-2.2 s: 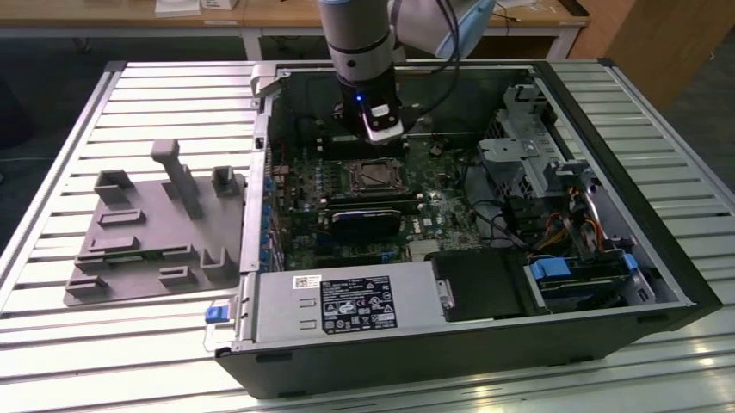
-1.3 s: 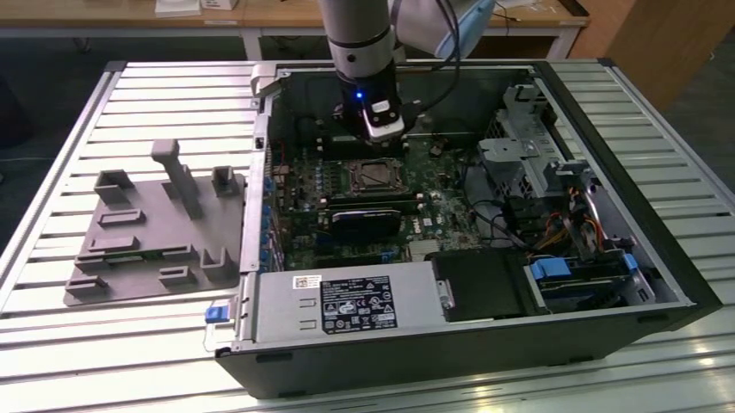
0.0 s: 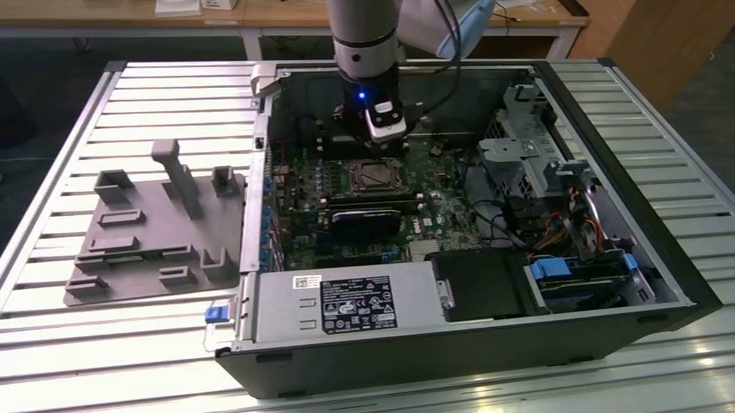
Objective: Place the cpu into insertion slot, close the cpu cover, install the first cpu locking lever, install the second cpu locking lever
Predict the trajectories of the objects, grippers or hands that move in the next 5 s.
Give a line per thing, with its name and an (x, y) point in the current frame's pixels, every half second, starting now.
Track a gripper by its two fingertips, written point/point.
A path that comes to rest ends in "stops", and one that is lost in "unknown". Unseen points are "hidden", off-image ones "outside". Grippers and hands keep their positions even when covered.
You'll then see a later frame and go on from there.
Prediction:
gripper: (379, 161)/(379, 161) (377, 164)/(377, 164) (377, 168)/(377, 168) (378, 173)/(378, 173) (379, 177)/(379, 177) (379, 180)/(379, 180) (379, 180)/(379, 180) (379, 179)/(379, 179) (380, 176)/(379, 176) (380, 171)/(380, 171) (380, 170)/(380, 170)

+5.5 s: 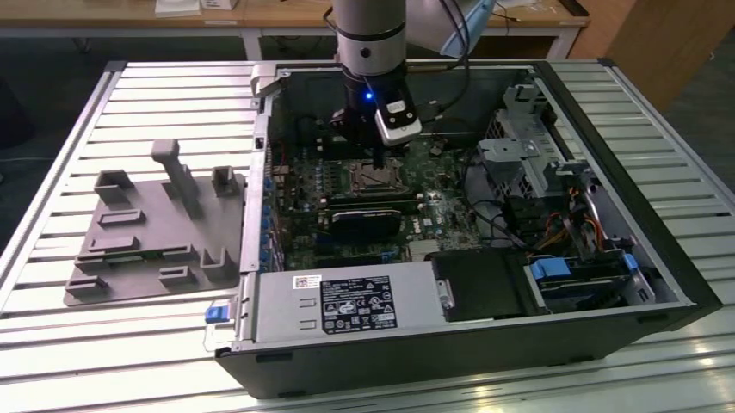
gripper: (380, 170)/(380, 170) (380, 170)/(380, 170) (380, 171)/(380, 171) (381, 174)/(381, 174) (382, 178)/(382, 178) (382, 179)/(382, 179) (382, 182)/(382, 182) (382, 185)/(382, 185) (380, 187)/(380, 187) (376, 189)/(376, 189) (373, 192)/(373, 192)

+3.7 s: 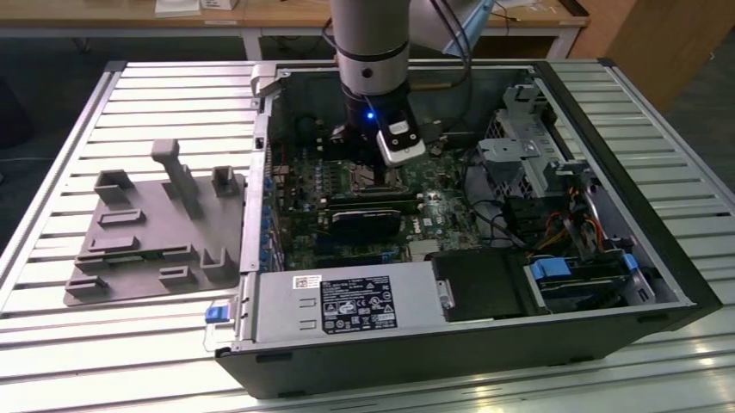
gripper: (381, 186)/(381, 186) (378, 188)/(378, 188) (375, 190)/(375, 190) (372, 194)/(372, 194) (371, 197)/(371, 197) (369, 197)/(369, 197) stops

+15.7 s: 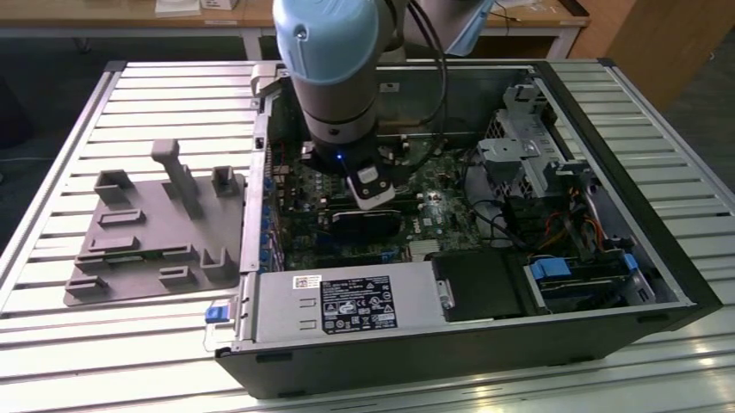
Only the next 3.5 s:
gripper: (354, 187)/(353, 187) (356, 189)/(356, 189) (362, 192)/(361, 192) (369, 192)/(369, 192) (375, 192)/(374, 192) (377, 189)/(377, 189) (377, 185)/(377, 185) (377, 180)/(377, 180)

